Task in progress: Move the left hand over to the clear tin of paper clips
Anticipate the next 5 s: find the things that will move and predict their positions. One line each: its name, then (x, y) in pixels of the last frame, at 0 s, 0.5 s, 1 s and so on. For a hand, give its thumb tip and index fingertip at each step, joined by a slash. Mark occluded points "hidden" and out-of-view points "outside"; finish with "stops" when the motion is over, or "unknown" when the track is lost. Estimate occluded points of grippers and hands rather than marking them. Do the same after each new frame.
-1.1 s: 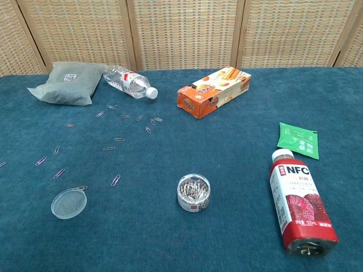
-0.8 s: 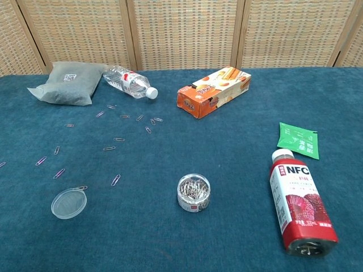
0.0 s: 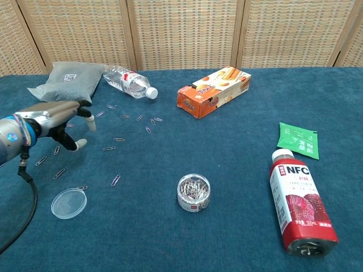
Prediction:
silver paper clip: (109, 148) (109, 148) (109, 148) (109, 149) (109, 150) (110, 153) (110, 154) (116, 145) (151, 151) (188, 176) (194, 188)
left robot hand: (86, 141)/(94, 130) (103, 148)/(107, 143) (104, 150)/(108, 146) (105, 151)/(109, 149) (105, 151)/(109, 150) (107, 153)/(110, 152) (108, 152)/(110, 152) (114, 143)/(115, 143) (148, 148)/(150, 149) (184, 174)/(189, 169) (189, 190)/(203, 171)

